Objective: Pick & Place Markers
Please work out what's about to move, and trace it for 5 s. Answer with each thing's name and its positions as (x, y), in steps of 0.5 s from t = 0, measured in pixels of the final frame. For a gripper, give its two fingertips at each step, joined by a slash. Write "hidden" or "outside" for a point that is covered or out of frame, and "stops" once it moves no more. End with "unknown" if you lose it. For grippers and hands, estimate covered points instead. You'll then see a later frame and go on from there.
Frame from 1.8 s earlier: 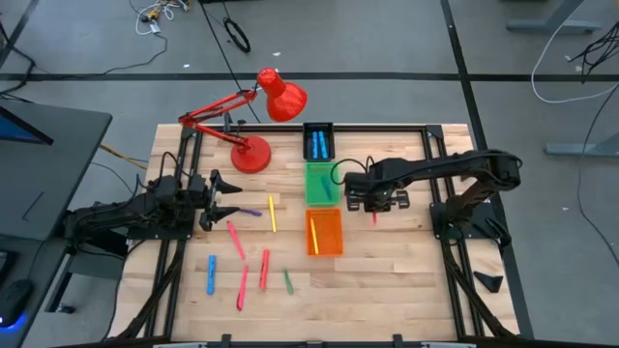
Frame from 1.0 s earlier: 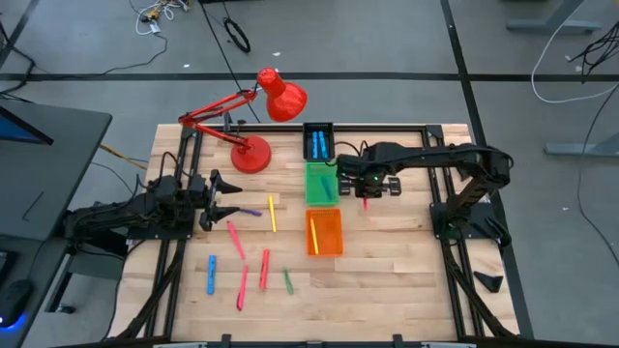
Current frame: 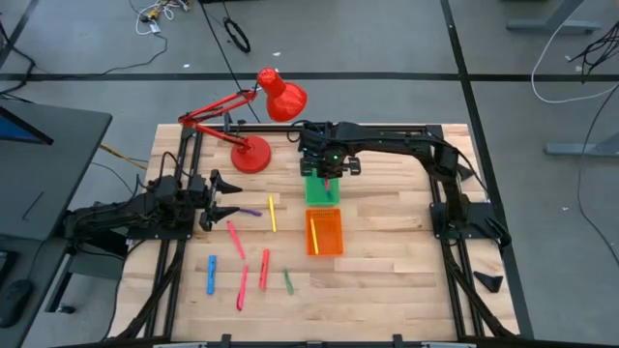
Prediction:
short pink marker: (326, 179) (326, 182) (323, 184) (320, 186) (319, 187) (314, 188) stops
robot's right gripper: (324, 177)/(327, 177) (326, 179)/(328, 179) (321, 182)/(324, 182) (321, 185)/(324, 185) (316, 186)/(320, 186) (313, 186)/(322, 185) (313, 180)/(322, 179) (325, 179)/(332, 177) (335, 185)/(336, 184) (335, 178)/(335, 178) (348, 161)/(348, 161)

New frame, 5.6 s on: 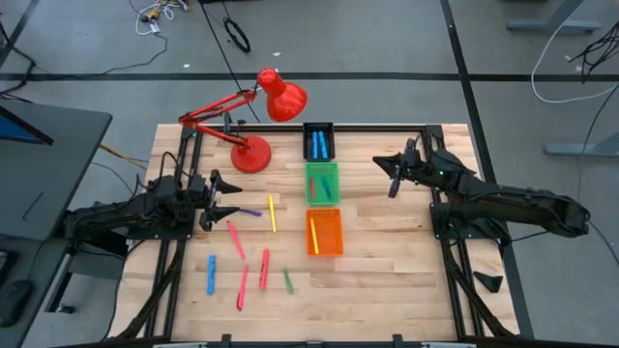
robot's left gripper: (243, 190)/(240, 208) (243, 190)/(240, 208) (243, 190)/(240, 208) (243, 190)/(240, 208) (243, 190)/(240, 208) (243, 190)/(240, 208) (243, 190)/(240, 208) (243, 190)/(241, 208) (240, 186)/(238, 203) (228, 182)/(230, 197) (231, 188)/(236, 199)
robot's right gripper: (372, 157)/(372, 157) (379, 169)/(379, 169) (383, 174)/(383, 174) (388, 170)/(388, 170) stops

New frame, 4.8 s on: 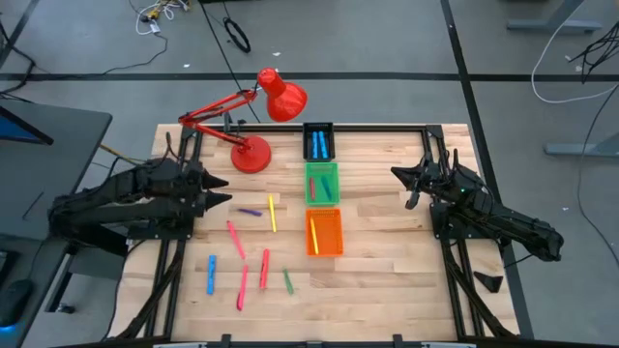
robot's left gripper: (229, 184)/(233, 196) (233, 189)/(241, 199) (235, 188)/(247, 198) (226, 204)/(244, 208) (225, 227)/(245, 228) (239, 250)/(259, 251) (251, 268)/(271, 269) (252, 270)/(272, 272) (249, 272)/(269, 273) (254, 275)/(273, 278) (255, 276)/(271, 279)

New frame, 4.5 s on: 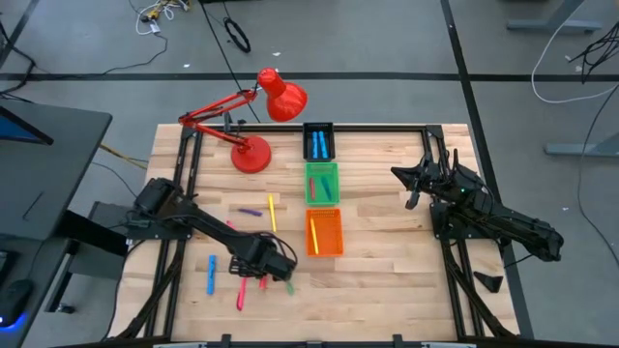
thick red marker: (264, 269) (265, 269) (265, 268) (266, 263) (266, 258) (268, 250) (274, 228) (284, 205) (300, 181) (317, 167) hidden
robot's left gripper: (254, 275)/(273, 278) (255, 276)/(271, 279) (259, 280)/(264, 281) (261, 277)/(265, 279) (263, 266)/(267, 268) (263, 257)/(268, 259) (267, 246)/(272, 247) (279, 213)/(284, 214) (297, 190)/(301, 191) (317, 177)/(321, 177) (317, 156)/(321, 156)

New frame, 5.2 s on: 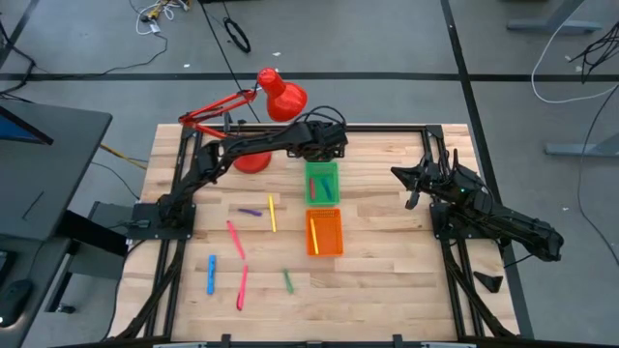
robot's left gripper: (316, 150)/(320, 150) (311, 145)/(315, 145) (309, 144)/(313, 144) (306, 145)/(316, 146) (309, 149)/(322, 151) (302, 166)/(315, 172) (300, 183)/(307, 199) (291, 204)/(288, 223) (288, 234)/(271, 247) (282, 258)/(261, 261) (244, 262)/(223, 261)

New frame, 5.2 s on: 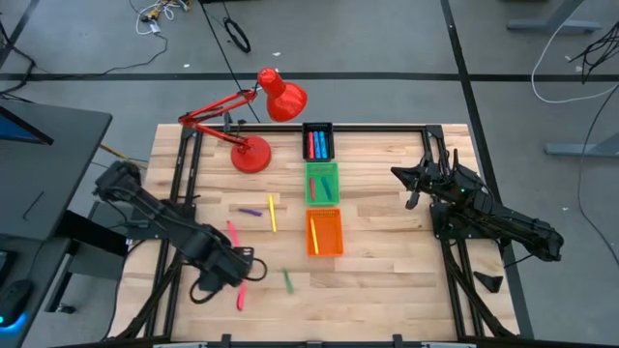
thick blue marker: (211, 275) (211, 275) (211, 275) (211, 275) (211, 275) (212, 275) (220, 272) (233, 267) (250, 250) (246, 242) (246, 235)
robot's left gripper: (235, 262)/(215, 260) (219, 255)/(201, 253) (214, 251)/(196, 251) (216, 262)/(197, 262) (219, 266)/(202, 266) (220, 269)/(208, 269) (214, 272)/(210, 272) (233, 263)/(229, 266) (245, 251)/(245, 254) (243, 248)/(246, 250) (243, 243)/(246, 245)

